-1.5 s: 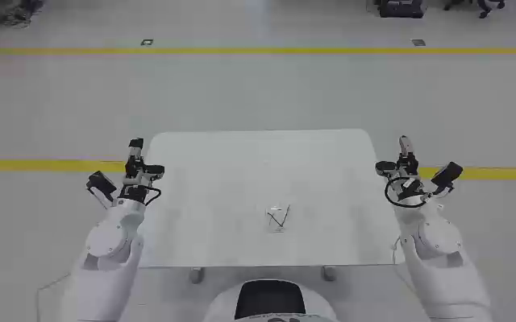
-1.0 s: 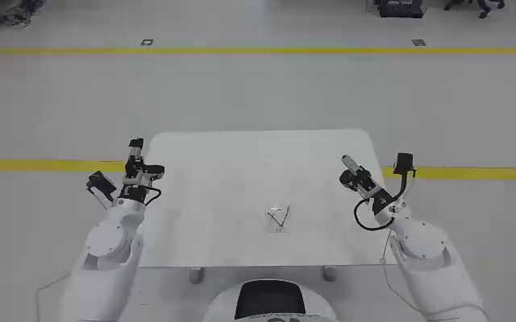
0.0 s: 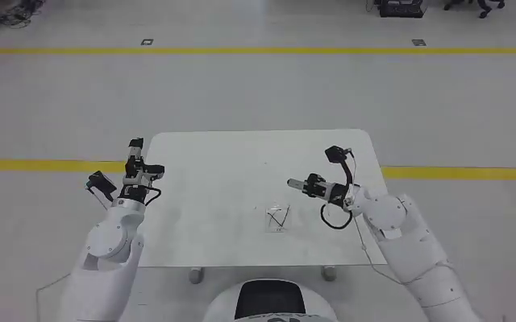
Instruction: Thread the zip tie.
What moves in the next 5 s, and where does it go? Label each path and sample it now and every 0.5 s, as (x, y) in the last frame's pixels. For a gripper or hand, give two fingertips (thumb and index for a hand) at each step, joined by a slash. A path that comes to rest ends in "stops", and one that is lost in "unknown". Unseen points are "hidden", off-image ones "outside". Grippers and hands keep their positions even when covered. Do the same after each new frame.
robot's right gripper: (288, 182)/(308, 181) (285, 183)/(306, 181) (262, 206)/(297, 195) (262, 207)/(297, 195) (266, 206)/(305, 187) (262, 208)/(302, 195) (264, 208)/(304, 196) (252, 213)/(291, 201) (252, 215)/(289, 201) (260, 222)/(293, 202) (261, 229)/(289, 203)

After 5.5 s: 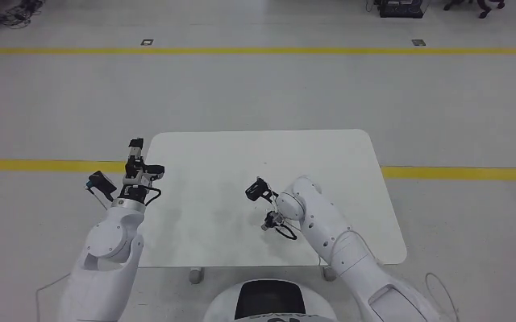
robot's right gripper: (261, 230)/(288, 203) (264, 228)/(291, 202) (269, 224)/(283, 210) (270, 225)/(281, 215) (273, 224)/(279, 218) (274, 222)/(277, 219) (275, 221)/(277, 220) (273, 223)/(277, 219) (276, 220)/(276, 219) (278, 216)/(278, 215) (278, 211)/(278, 210)

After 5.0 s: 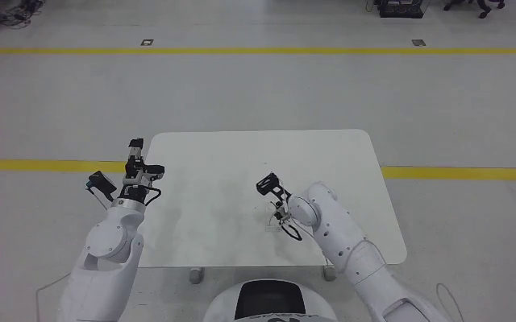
black zip tie: (277, 211) (270, 213) (270, 210) (270, 207) (270, 204) (271, 200) (272, 194) (275, 189) (277, 183) stops
robot's left gripper: (157, 168)/(137, 140) (157, 168)/(137, 140) (157, 168)/(137, 140) (157, 168)/(137, 140) (157, 168)/(137, 140) (164, 164)/(152, 138) (189, 168)/(190, 148) (220, 183)/(237, 178) (238, 198)/(265, 215) (240, 200)/(270, 215) (244, 197)/(276, 213)
robot's right gripper: (278, 211)/(278, 210) (269, 212)/(269, 212) (268, 215)/(269, 215) (267, 206)/(268, 205) (268, 203)/(268, 203) (269, 198)/(270, 198) (270, 193)/(270, 193) (273, 188)/(273, 188) (277, 180)/(277, 181) (276, 177)/(276, 178) (274, 177)/(274, 177)

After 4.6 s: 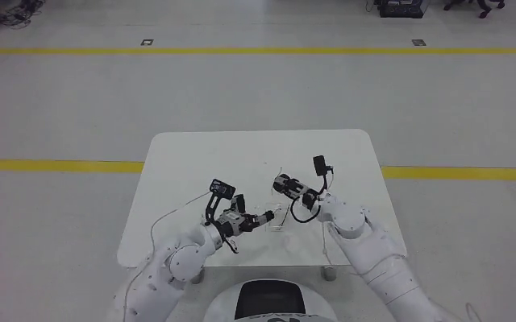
robot's left gripper: (241, 200)/(273, 216) (243, 196)/(276, 213) (242, 189)/(277, 212) (246, 187)/(280, 213) (246, 184)/(280, 210) (245, 183)/(280, 209) (255, 185)/(273, 199) (259, 188)/(266, 193) (261, 190)/(268, 195) (265, 193)/(265, 193) (260, 190)/(260, 190)
robot's right gripper: (275, 178)/(275, 178) (274, 177)/(274, 177) (272, 178)/(272, 178) (269, 178)/(269, 179) (268, 178)/(268, 178) (270, 176)/(270, 176) (269, 178)/(269, 178) (268, 180)/(268, 180) (267, 181)/(267, 181) (267, 181)/(267, 182) (275, 172)/(279, 188)

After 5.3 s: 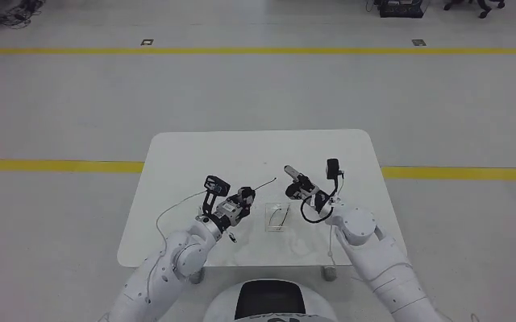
black zip tie: (262, 186) (257, 189) (254, 190) (258, 197) (265, 202) (272, 208) (276, 211) (276, 213) (267, 219) (265, 221) (267, 224)
robot's left gripper: (253, 191)/(254, 192) (250, 195)/(250, 195) (247, 197)/(247, 197) (250, 203)/(251, 203) (252, 212)/(252, 212) (267, 217)/(267, 217) (267, 217)/(267, 217) (267, 217)/(267, 217) (255, 226)/(255, 226) (255, 226)/(255, 226) (257, 229)/(257, 229)
robot's right gripper: (286, 166)/(289, 188) (285, 174)/(290, 191) (284, 196)/(287, 210) (286, 199)/(290, 212) (297, 210)/(296, 222) (296, 207)/(296, 220) (296, 207)/(296, 220) (296, 207)/(296, 220) (296, 207)/(296, 220) (289, 205)/(289, 220) (280, 208)/(282, 219)

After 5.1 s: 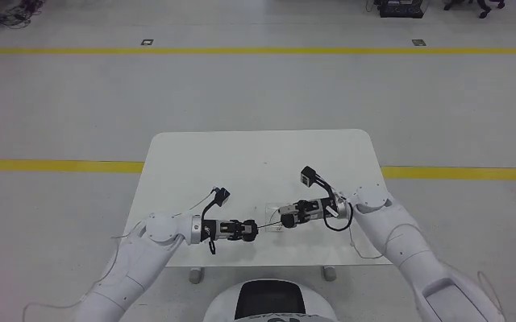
robot's left gripper: (257, 229)/(257, 229) (258, 230)/(258, 230) (258, 230)/(258, 230) (258, 230)/(258, 230) (258, 230)/(258, 230) (258, 230)/(258, 230) (258, 230)/(258, 230) (258, 230)/(258, 230) (254, 233)/(260, 228) (247, 234)/(258, 225) (255, 225)/(260, 208)
robot's right gripper: (279, 209)/(282, 220) (280, 215)/(282, 223) (280, 218)/(282, 223) (281, 220)/(282, 222) (281, 220)/(282, 223) (281, 222)/(282, 224) (281, 220)/(281, 222) (281, 221)/(281, 221) (281, 220)/(281, 220) (280, 219)/(280, 219) (276, 213)/(276, 213)

